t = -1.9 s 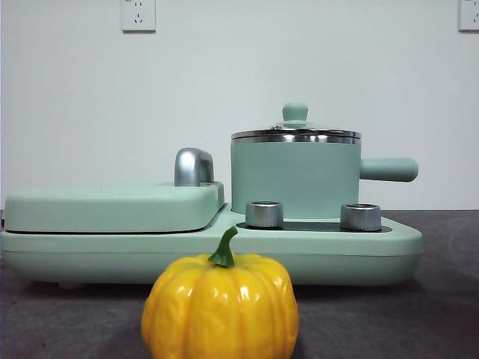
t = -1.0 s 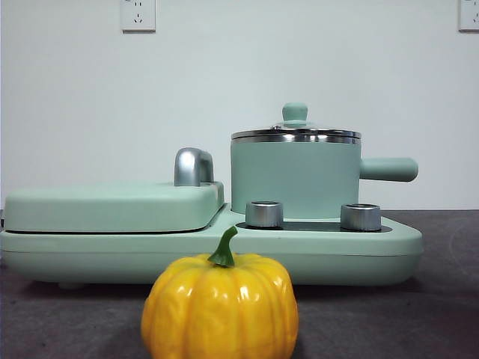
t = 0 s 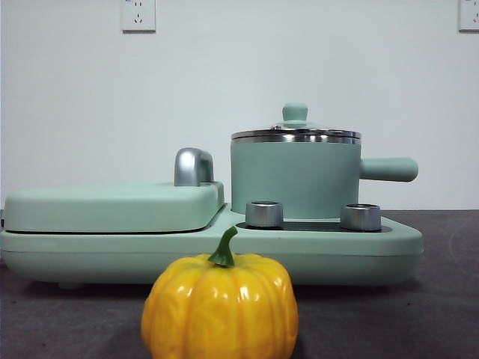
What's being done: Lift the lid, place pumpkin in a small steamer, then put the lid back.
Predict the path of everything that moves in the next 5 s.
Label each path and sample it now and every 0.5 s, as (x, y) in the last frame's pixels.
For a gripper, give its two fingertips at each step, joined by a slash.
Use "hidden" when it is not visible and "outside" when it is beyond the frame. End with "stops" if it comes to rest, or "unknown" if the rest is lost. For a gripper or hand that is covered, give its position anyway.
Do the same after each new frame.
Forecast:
left gripper: outside outside (33, 11)/(38, 8) (65, 40)/(73, 36) (99, 38)/(114, 31) (150, 44)/(172, 34) (221, 67)/(247, 55) (265, 88)/(292, 77) (286, 105)/(311, 96) (290, 117)/(315, 110) (295, 119)/(312, 113)

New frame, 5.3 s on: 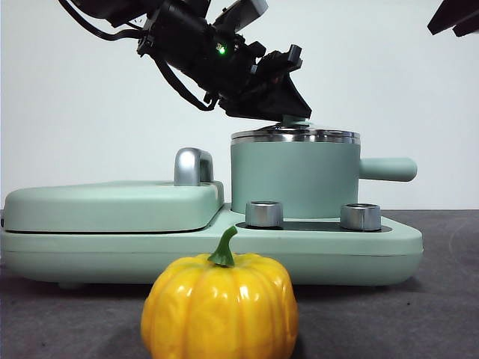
glass lid with green knob: (296, 128) (294, 117) (253, 83) (197, 48) (123, 40) (75, 46) (73, 46) stops
yellow toy pumpkin: (220, 310) (220, 310) (220, 310) (220, 310) (220, 310) (220, 310) (220, 310) (220, 310) (220, 310) (207, 308) (297, 160)
left gripper: (301, 118)/(309, 114) (300, 104)/(308, 100) (260, 68)/(268, 63) (206, 29)/(214, 24) (134, 17)/(142, 13) (90, 22)/(96, 19) (87, 23)/(94, 19) stops
right gripper: (430, 31)/(456, 34) (430, 31)/(456, 34) (426, 29)/(451, 33) (413, 27)/(438, 32) (357, 27)/(380, 40) (282, 78)/(302, 93) (249, 170)/(268, 171) (226, 260)/(244, 246) (227, 331)/(244, 297) (209, 312)/(253, 286) (291, 136)/(356, 139)

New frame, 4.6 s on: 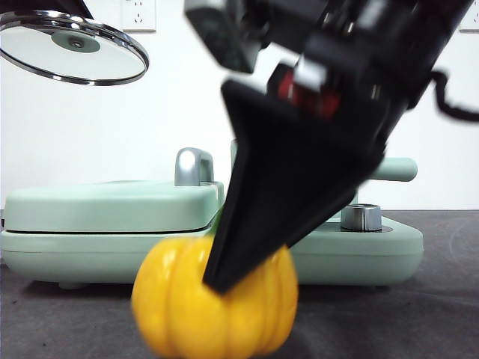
glass lid with green knob: (71, 47) (71, 47) (71, 47) (71, 47) (71, 47) (72, 45) (73, 44) (73, 44) (73, 44) (79, 43) (123, 33)
yellow toy pumpkin: (215, 297) (321, 120) (365, 56) (351, 62) (313, 103) hidden hidden hidden hidden hidden hidden
left gripper: (85, 24)/(92, 20) (85, 24)/(92, 20) (85, 24)/(92, 20) (85, 24)/(92, 20) (85, 24)/(92, 20) (86, 22)/(93, 19) (87, 21)/(94, 17) (87, 21)/(94, 17) (87, 21)/(94, 17) (95, 20)/(101, 16) (135, 9)/(142, 4)
right gripper: (213, 286)/(272, 263) (314, 92)/(380, 103) (350, 31)/(415, 46) (333, 43)/(390, 55) (295, 86)/(346, 94) (280, 136)/(325, 141) (272, 165)/(316, 169) (269, 112)/(318, 118) (318, 57)/(374, 65) (408, 50)/(468, 52) (441, 39)/(478, 43)

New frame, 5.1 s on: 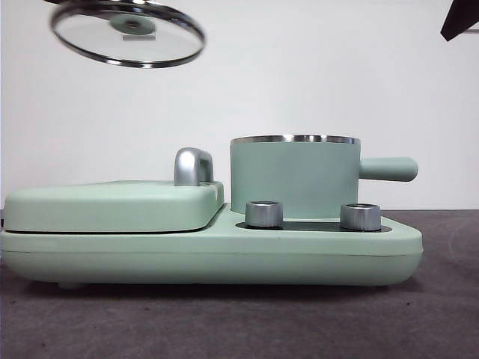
glass lid with green knob: (129, 32) (202, 54) (248, 68) (262, 85) (274, 101) (282, 105) (290, 120) (291, 124) (293, 125) stops
left gripper: (140, 7)/(147, 3) (210, 35)/(218, 30) (253, 50)/(261, 44) (267, 68)/(275, 62) (279, 84)/(287, 79) (286, 89)/(294, 84) (296, 107)/(304, 103) (297, 112)/(305, 107) (299, 115)/(307, 110) (300, 117)/(308, 113) (291, 117)/(305, 111)
right gripper: (445, 37)/(478, 42) (444, 41)/(478, 46) (444, 41)/(478, 46) (444, 41)/(478, 46) (443, 44)/(478, 48) (437, 57)/(478, 62) (434, 60)/(478, 66) stops

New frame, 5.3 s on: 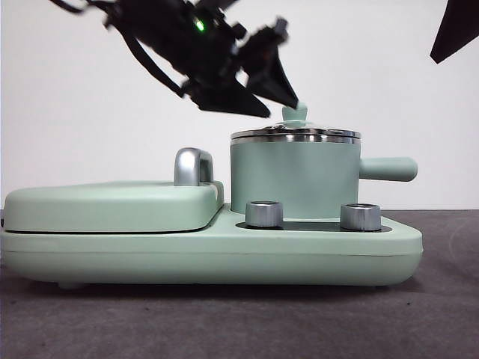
left gripper: (268, 114)/(296, 104) (153, 81)/(184, 64) (61, 95)/(95, 77) (22, 102)/(48, 90) (32, 95)/(40, 91) (33, 95)/(38, 91) outside outside outside outside outside
right gripper: (434, 60)/(478, 66) (427, 59)/(477, 64) (406, 70)/(458, 75) (400, 80)/(439, 85) (412, 82)/(426, 83) (413, 82)/(419, 83) (413, 82)/(419, 83) (413, 82)/(419, 83) (413, 82)/(419, 83) (414, 78)/(420, 80) (416, 73)/(422, 74)

